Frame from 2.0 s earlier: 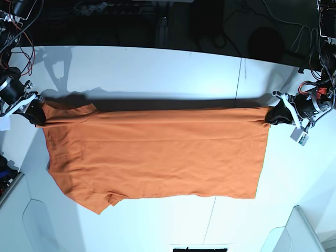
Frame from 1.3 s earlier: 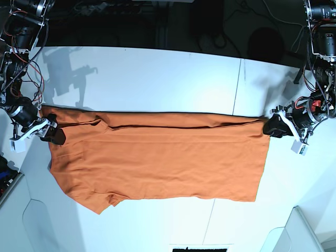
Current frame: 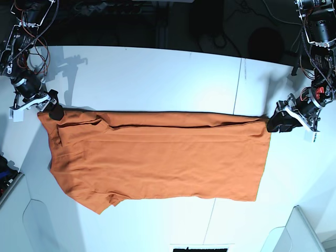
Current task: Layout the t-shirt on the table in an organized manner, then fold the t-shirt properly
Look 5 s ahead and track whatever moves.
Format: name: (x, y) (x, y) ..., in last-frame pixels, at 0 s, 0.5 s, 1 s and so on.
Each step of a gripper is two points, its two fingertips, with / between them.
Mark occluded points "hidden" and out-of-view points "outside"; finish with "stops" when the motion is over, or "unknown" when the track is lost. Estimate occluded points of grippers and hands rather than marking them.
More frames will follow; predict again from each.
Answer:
orange t-shirt: (153, 155) (153, 155) (150, 144) (145, 129) (141, 115) (138, 111) (140, 111) stops
robot's left gripper: (280, 134)/(266, 133) (274, 136)/(259, 136) (250, 132)/(249, 132) (250, 117)/(248, 117) (248, 87)/(246, 86) (247, 85)/(239, 81) (273, 99)/(261, 94) (285, 127)/(270, 119) (270, 150)/(255, 141) (261, 163)/(248, 163) (246, 162)/(239, 162)
robot's right gripper: (57, 121)/(49, 116) (56, 124)/(48, 119) (51, 124)/(49, 122) (42, 111)/(42, 110) (28, 81)/(28, 80) (27, 76)/(26, 76) (6, 90)/outside (7, 148)/outside (38, 151)/(27, 145) (46, 154)/(35, 148) (48, 153)/(37, 148)

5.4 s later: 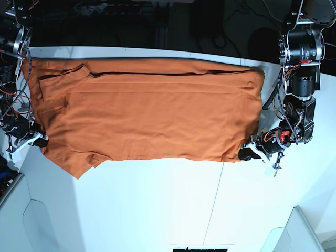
orange t-shirt: (141, 111) (140, 102) (140, 93) (140, 87) (141, 87) (141, 87) (142, 86) stops
robot's left gripper: (238, 158)/(237, 158) (253, 142)/(253, 141) (259, 125)/(258, 124) (259, 116)/(256, 114) (259, 117)/(256, 115) (259, 116)/(256, 114) (259, 116)/(256, 114) (257, 116)/(252, 113) (270, 120)/(262, 115) (273, 97)/(265, 94) (259, 98)/(248, 96)
robot's right gripper: (43, 149)/(42, 149) (36, 139)/(35, 139) (31, 119)/(30, 119) (31, 119)/(19, 119) (62, 138)/(49, 139) (72, 133)/(72, 133) (59, 122)/(58, 123) (50, 88)/(45, 90) (52, 95)/(37, 100) (46, 97)/(46, 97) (53, 85)/(53, 85)

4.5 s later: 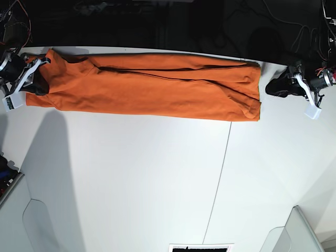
orange t-shirt: (144, 85) (144, 85) (144, 85) (144, 90) (142, 98) (120, 94) (122, 94) (127, 95) (128, 96) (127, 101) (135, 102)
robot's left gripper: (273, 97)/(265, 94) (259, 98)/(248, 96) (241, 99)/(231, 98) (240, 114)/(238, 114) (218, 132)/(217, 131) (158, 108)/(145, 91) (145, 108)/(131, 92) (163, 124)/(148, 110) (198, 135)/(182, 124) (211, 111)/(196, 102) (195, 101)/(182, 92)
robot's right gripper: (46, 97)/(46, 97) (53, 85)/(53, 85) (53, 86)/(53, 86) (53, 90)/(53, 90) (51, 96)/(51, 96) (51, 95)/(46, 96) (33, 95)/(19, 94) (53, 88)/(41, 86) (57, 93)/(55, 93) (42, 117)/(41, 117) (117, 128)/(115, 128)

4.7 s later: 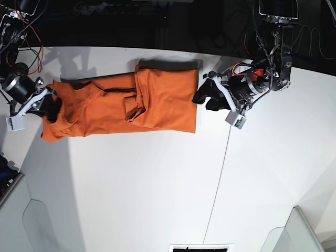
orange t-shirt: (126, 103) (141, 101) (150, 100) (150, 100) (150, 100) (152, 102) (160, 108) (160, 111) stops
robot's left gripper: (204, 105)/(190, 96) (195, 101)/(182, 92) (206, 106)/(192, 97) (232, 123)/(231, 123) (158, 91)/(157, 90) (166, 78)/(166, 78) (189, 118)/(189, 118) (172, 131)/(171, 131) (171, 150)/(170, 149) (187, 101)/(186, 101) (210, 30)/(209, 29)
robot's right gripper: (55, 124)/(53, 124) (158, 119)/(156, 120) (176, 115)/(161, 122) (98, 175)/(98, 175) (118, 151)/(118, 151) (126, 148)/(126, 148) (127, 125)/(127, 125) (147, 105)/(147, 105) (137, 113)/(137, 113) (65, 117)/(65, 117) (62, 61)/(62, 61)

